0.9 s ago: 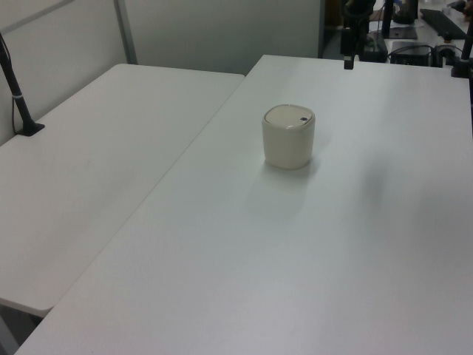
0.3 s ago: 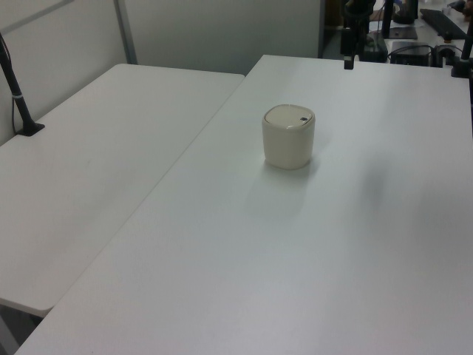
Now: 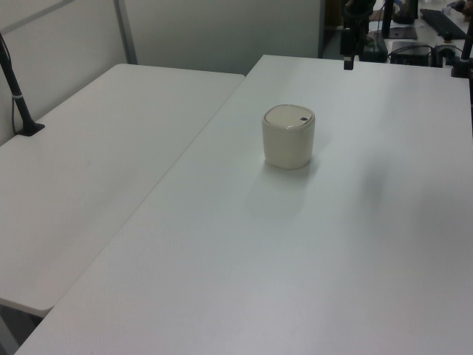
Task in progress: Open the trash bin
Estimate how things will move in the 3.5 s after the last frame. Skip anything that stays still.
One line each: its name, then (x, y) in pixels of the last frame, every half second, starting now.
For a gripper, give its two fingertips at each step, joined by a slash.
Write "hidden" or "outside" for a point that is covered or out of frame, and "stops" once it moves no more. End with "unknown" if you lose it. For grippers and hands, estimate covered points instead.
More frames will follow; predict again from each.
gripper: (359, 56)/(349, 70) (357, 63)/(350, 72) (334, 76)/(334, 76) (297, 107)/(297, 107) (293, 117)/(293, 117) (293, 121)/(293, 122) (294, 117)/(294, 117) (342, 67)/(336, 73)

